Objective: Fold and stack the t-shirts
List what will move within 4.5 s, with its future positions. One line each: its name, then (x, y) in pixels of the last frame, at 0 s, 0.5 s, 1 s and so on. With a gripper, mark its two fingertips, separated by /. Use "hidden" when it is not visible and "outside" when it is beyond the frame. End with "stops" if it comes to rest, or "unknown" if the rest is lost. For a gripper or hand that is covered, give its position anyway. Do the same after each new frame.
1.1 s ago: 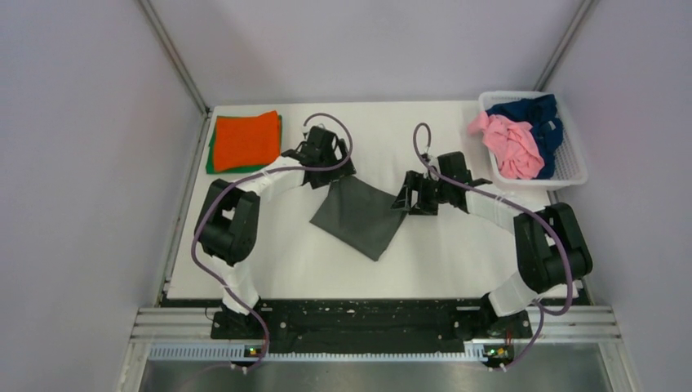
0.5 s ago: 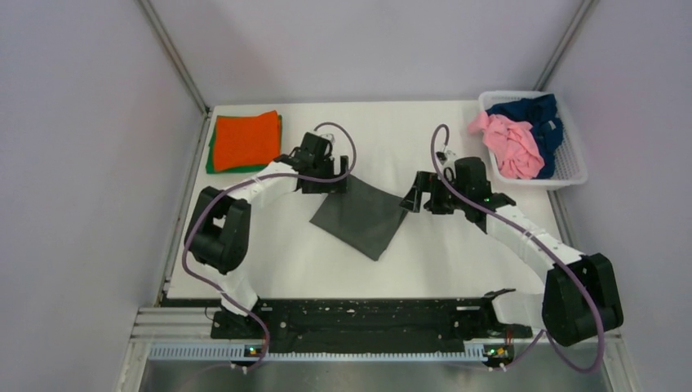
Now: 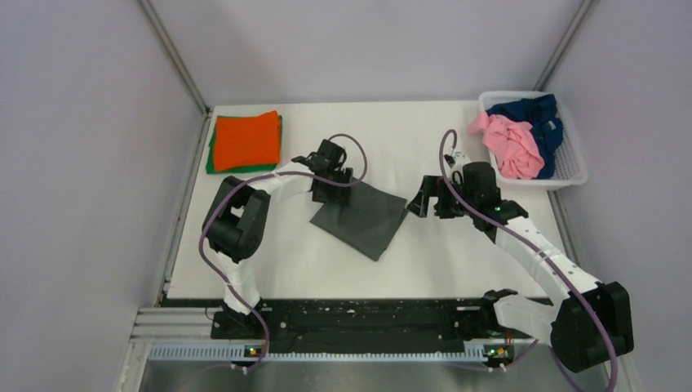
dark grey folded t-shirt: (360, 215) (345, 201) (316, 171) (285, 141) (274, 131) (263, 124) (255, 127) (251, 132) stops
robot's left gripper: (330, 203)/(349, 204) (335, 199)/(335, 199) (296, 156)/(296, 156) (269, 118)/(269, 118) (263, 103)/(263, 103) (247, 104)/(247, 104) (228, 112)/(228, 112) (209, 120)/(237, 114) (234, 137)/(262, 124) (257, 203)/(285, 192)
robot's right gripper: (408, 206)/(434, 206) (414, 207)/(441, 207) (420, 205)/(449, 205) (424, 203)/(453, 204) (425, 202)/(455, 203) (426, 202)/(456, 203) (427, 202)/(457, 204) (429, 202)/(459, 204) (430, 202)/(460, 204) (436, 207)/(467, 212)

